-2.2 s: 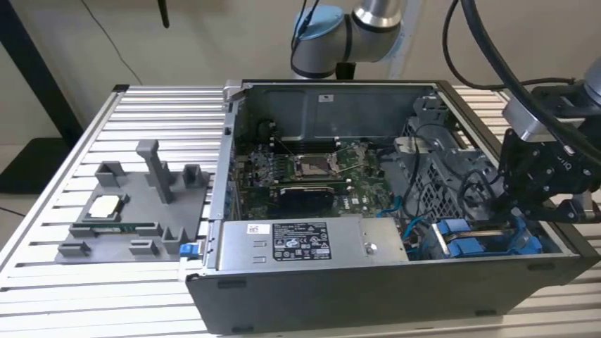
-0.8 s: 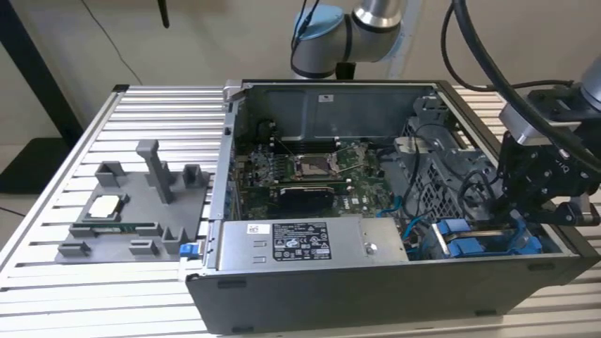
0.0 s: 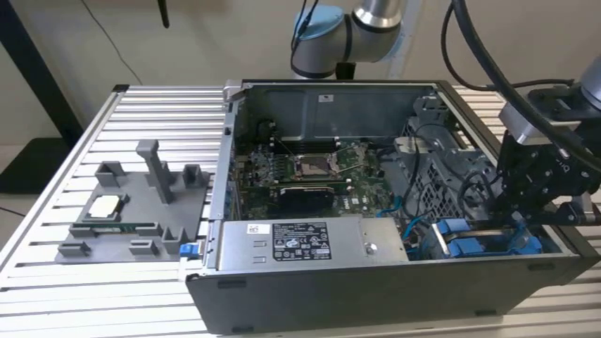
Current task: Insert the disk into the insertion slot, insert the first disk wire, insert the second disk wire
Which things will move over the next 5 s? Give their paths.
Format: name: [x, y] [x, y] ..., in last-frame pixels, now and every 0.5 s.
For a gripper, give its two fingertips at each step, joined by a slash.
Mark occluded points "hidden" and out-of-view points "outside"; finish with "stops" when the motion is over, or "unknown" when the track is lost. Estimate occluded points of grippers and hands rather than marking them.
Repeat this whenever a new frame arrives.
gripper: [496, 213]/[503, 224] [500, 207]/[508, 219] [503, 203]/[511, 215] [506, 199]/[514, 211] [509, 195]/[517, 207] [511, 193]/[519, 205] stops

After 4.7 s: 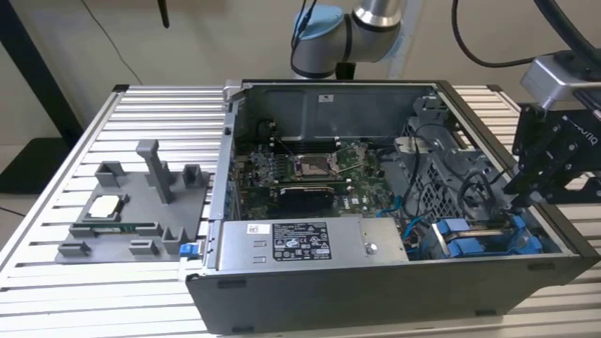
gripper: [513, 192]/[521, 204] [516, 191]/[524, 203] [521, 189]/[530, 201] [526, 185]/[534, 197] [530, 181]/[538, 193] [531, 181]/[539, 192] [531, 180]/[539, 192] [529, 178]/[538, 190] [528, 176]/[537, 187] stops

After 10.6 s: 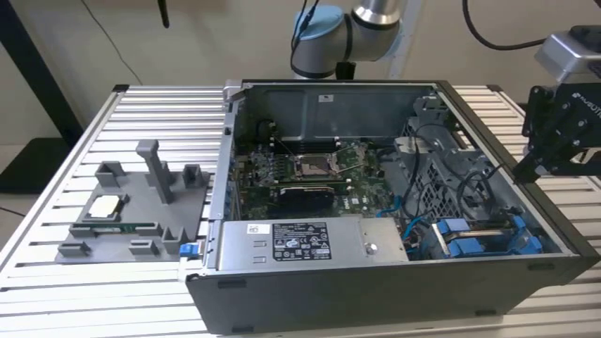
black disk cable: [482, 184] [478, 183] [474, 182] [471, 181] [470, 181] [469, 182] [468, 182] stops
gripper: [522, 175]/[525, 179] [513, 175]/[516, 178] [503, 174]/[506, 178] [494, 175]/[496, 179] [486, 175]/[488, 179] [483, 176]/[485, 180] [483, 176]/[485, 180] [483, 178]/[485, 182] [482, 182]/[485, 186] [482, 186]/[484, 190] [481, 189]/[484, 193]

